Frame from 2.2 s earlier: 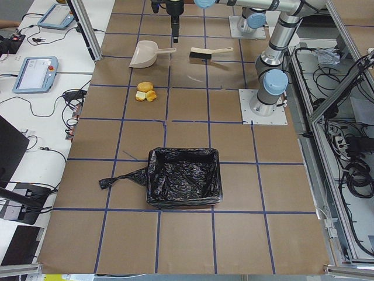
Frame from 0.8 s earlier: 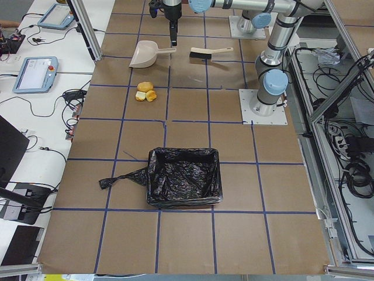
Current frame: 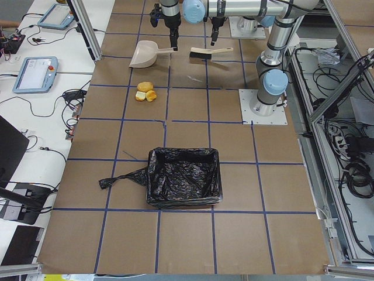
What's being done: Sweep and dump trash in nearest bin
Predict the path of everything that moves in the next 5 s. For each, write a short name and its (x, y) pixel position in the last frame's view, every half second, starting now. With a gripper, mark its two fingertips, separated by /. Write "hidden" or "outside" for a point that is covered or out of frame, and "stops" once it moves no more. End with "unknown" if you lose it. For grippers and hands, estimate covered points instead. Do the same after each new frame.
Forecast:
beige dustpan: (147, 54) (147, 54) (147, 54) (147, 54) (147, 54) (147, 54) (147, 54) (146, 53) (145, 53) (141, 53) (137, 54)
robot's left gripper: (176, 51)/(177, 39) (167, 53)/(170, 41) (162, 52)/(165, 41) (166, 52)/(169, 42) (167, 54)/(170, 44) (167, 56)/(170, 48) (167, 56)/(169, 49) (168, 56)/(169, 50) (167, 55)/(168, 51) (163, 53)/(163, 49) (161, 57)/(163, 53)
robot's right gripper: (211, 47)/(212, 39) (215, 53)/(216, 45) (217, 57)/(218, 49) (220, 58)/(220, 50) (220, 57)/(221, 49) (222, 54)/(223, 47) (221, 55)/(222, 47) (219, 57)/(220, 49) (220, 58)/(220, 50) (220, 55)/(220, 53) (218, 54)/(218, 52)

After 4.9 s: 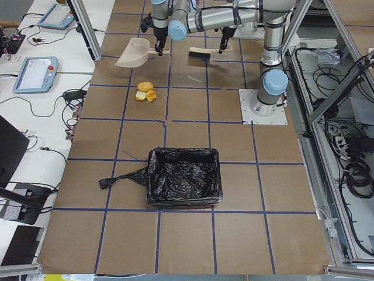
beige dustpan: (137, 53) (140, 61) (144, 73) (148, 94) (151, 110) (151, 116) (150, 114) (150, 113) (150, 112) (150, 112) (149, 109)
beige brush with black bristles: (206, 53) (196, 46) (183, 44) (164, 50) (152, 58) (150, 66) (150, 74) (153, 79) (157, 82) (162, 85) (152, 69)
pale yellow bread chunk: (140, 96) (140, 96) (140, 96) (140, 96) (140, 96) (140, 96) hidden hidden hidden (138, 107) (136, 105)
orange-yellow bread chunk: (151, 96) (151, 96) (151, 96) hidden hidden hidden hidden hidden hidden (160, 106) (159, 103)
robot's left gripper: (160, 56)/(162, 52) (162, 64)/(165, 60) (164, 83)/(169, 79) (167, 110)/(172, 107) (163, 130)/(169, 128) (154, 134)/(160, 133) (151, 133)/(157, 132) (152, 132)/(158, 130) stops
robot's right gripper: (219, 54)/(219, 52) (209, 47)/(209, 45) (192, 44)/(192, 41) (172, 49)/(172, 46) (167, 60)/(167, 57) (161, 67)/(162, 65) (162, 74)/(162, 71) (169, 85)/(169, 82) (171, 94)/(171, 91) (175, 95)/(174, 92) (167, 72)/(167, 69)

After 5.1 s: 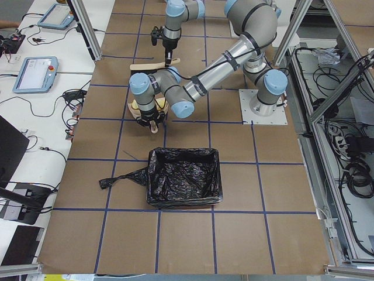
beige dustpan: (148, 108) (143, 106) (138, 105) (145, 114) (164, 135) (182, 155) (190, 165) (194, 172) (198, 180) (199, 187) (200, 194)
beige brush with black bristles: (151, 67) (166, 54) (181, 41) (189, 38) (192, 45) (194, 51) (197, 51) (200, 50) (202, 50) stops
oval orange bread roll: hidden hidden (136, 101) (148, 114) (170, 136) (191, 159) (197, 168) (200, 172) (197, 174) (187, 171) (176, 167)
pale yellow bread chunk: (136, 105) (130, 102) (123, 100) (130, 113) (149, 138) (167, 164) (175, 174) (179, 179) (182, 185) (183, 192) (183, 198)
orange-yellow bread chunk: (159, 103) (155, 99) (150, 96) (158, 105) (177, 125) (195, 145) hidden hidden hidden hidden (204, 173)
robot's left gripper: (152, 129)/(157, 127) (149, 125)/(155, 123) (149, 126)/(154, 124) (159, 135)/(164, 131) (184, 155)/(189, 150) (216, 178)/(220, 172) (233, 190)/(237, 184) (235, 195)/(238, 188) (229, 197)/(233, 190) (230, 203)/(234, 197) (231, 210)/(235, 203)
robot's right gripper: (166, 68)/(166, 65) (170, 44)/(170, 41) (189, 38)/(190, 36) (211, 38)/(211, 36) (215, 49)/(215, 46) (209, 52)/(208, 49) (206, 50)/(206, 48) (212, 49)/(212, 46) (216, 50)/(216, 48) stops

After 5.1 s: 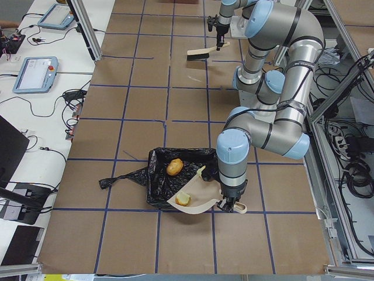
beige dustpan: (200, 195) (198, 198) (199, 200) (200, 201) (200, 199) (192, 180) (184, 162) (168, 135) (146, 105) (134, 85) (129, 71)
pale yellow bread chunk: (183, 199) (182, 198) (179, 191) (175, 184) (172, 178) stops
orange-yellow bread chunk: (204, 173) (207, 177) (205, 177) (202, 177) (199, 176) (194, 174) (189, 172) (186, 171) stops
robot's left gripper: (231, 211)/(236, 204) (229, 213)/(235, 207) (226, 215)/(232, 210) (227, 211)/(234, 205) (225, 208)/(232, 203) (224, 205)/(232, 199) (219, 182)/(227, 178) (192, 144)/(199, 141) (162, 114)/(169, 112) (149, 96)/(155, 94) (150, 80)/(154, 77)
robot's right gripper: (217, 52)/(217, 49) (217, 52)/(217, 49) (217, 52)/(217, 50) (217, 53)/(217, 50) (216, 53)/(214, 45) (208, 45)/(206, 36) (196, 29)/(195, 20) (183, 7)/outside outside stops

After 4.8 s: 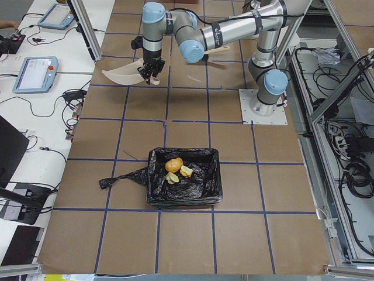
beige dustpan: (128, 74) (130, 67) (131, 60) (136, 55) (141, 52) (143, 52) (144, 52) stops
robot's left gripper: (148, 85)/(154, 83) (149, 73)/(153, 70) (153, 62)/(155, 59) (159, 58)/(160, 54) (163, 55)/(164, 52) (165, 55)/(166, 51) (166, 54)/(167, 50) (167, 53)/(168, 50) (165, 52)/(166, 41) (171, 51)/(172, 39) (174, 42)/(176, 30)

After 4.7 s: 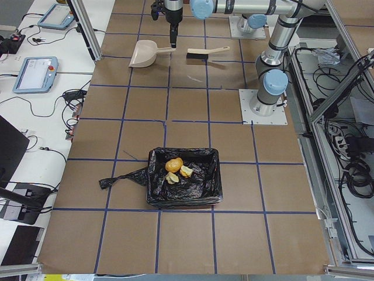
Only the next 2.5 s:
robot's left gripper: (174, 48)/(175, 36) (175, 41)/(177, 29) (179, 43)/(179, 31) (178, 43)/(179, 31) (177, 42)/(177, 31) (176, 41)/(176, 29)

